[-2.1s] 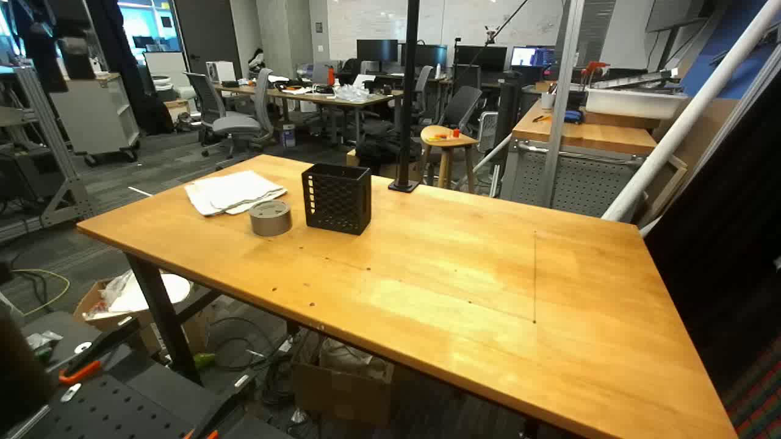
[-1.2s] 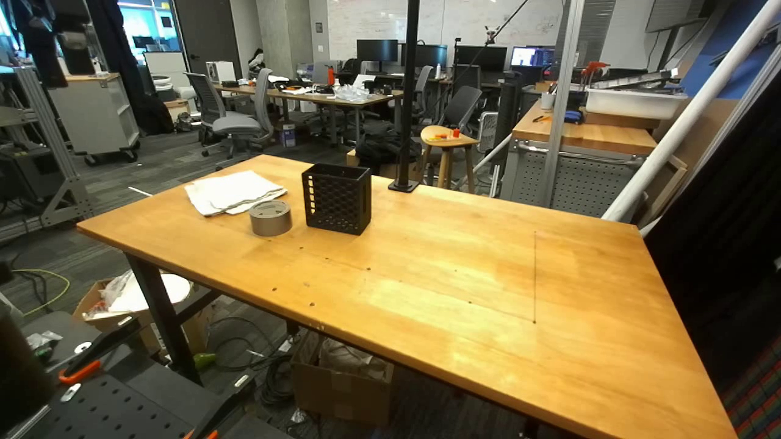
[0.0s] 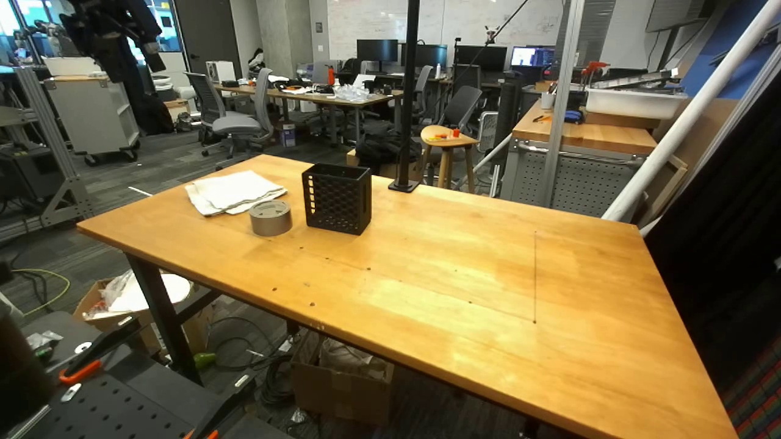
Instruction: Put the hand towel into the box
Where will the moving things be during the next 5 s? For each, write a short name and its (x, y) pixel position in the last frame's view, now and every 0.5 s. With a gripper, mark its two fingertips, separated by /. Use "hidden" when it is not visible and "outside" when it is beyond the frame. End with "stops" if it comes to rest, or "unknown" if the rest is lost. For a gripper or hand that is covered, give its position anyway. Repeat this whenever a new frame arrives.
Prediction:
gripper: (160, 70)/(123, 81) (181, 86)/(143, 97) (203, 99)/(166, 109) (217, 107)/(180, 116) (228, 123)/(192, 131) (238, 147)/(204, 154) (254, 162)/(221, 169) (261, 182)/(230, 189) (260, 191)/(230, 197) (241, 191)/(229, 192) (230, 175)/(224, 176)

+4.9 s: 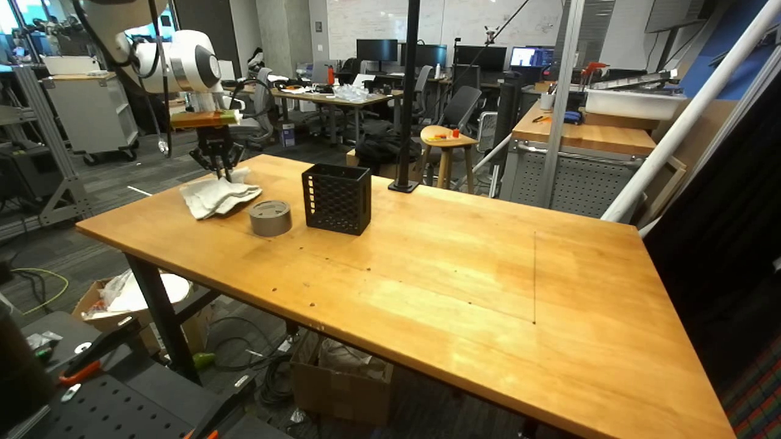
white hand towel: (220, 195) (232, 167) (264, 138) (298, 124) (327, 127) (339, 140) (339, 161) (340, 175) (336, 180) (330, 185) (325, 191)
gripper: (230, 182)/(224, 183) (235, 151)/(229, 152) (263, 116)/(257, 117) (318, 92)/(311, 94) (347, 99)/(340, 100) (345, 119)/(338, 120) (342, 144)/(335, 145) (342, 166)/(335, 167) (340, 179)/(333, 179) (324, 210)/(318, 209) (319, 214)/(312, 213)

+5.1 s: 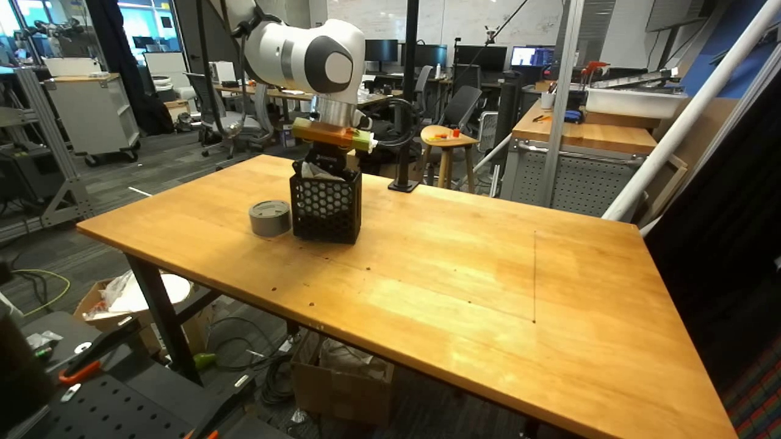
white hand towel: (323, 193) (333, 153) (332, 149) (320, 196) (320, 196) (320, 196) (320, 196) (320, 199) (321, 208) (323, 215) (324, 214)
black perforated box: (326, 206) (336, 164) (334, 160) (321, 201) stops
gripper: (323, 211)/(316, 210) (335, 173)/(327, 172) (334, 169)/(326, 168) (342, 166)/(311, 164) (345, 160)/(308, 159) (331, 150)/(318, 150) (322, 157)/(321, 157) (319, 179)/(318, 179) (318, 209)/(316, 208) (314, 219)/(312, 218) (323, 199)/(321, 199)

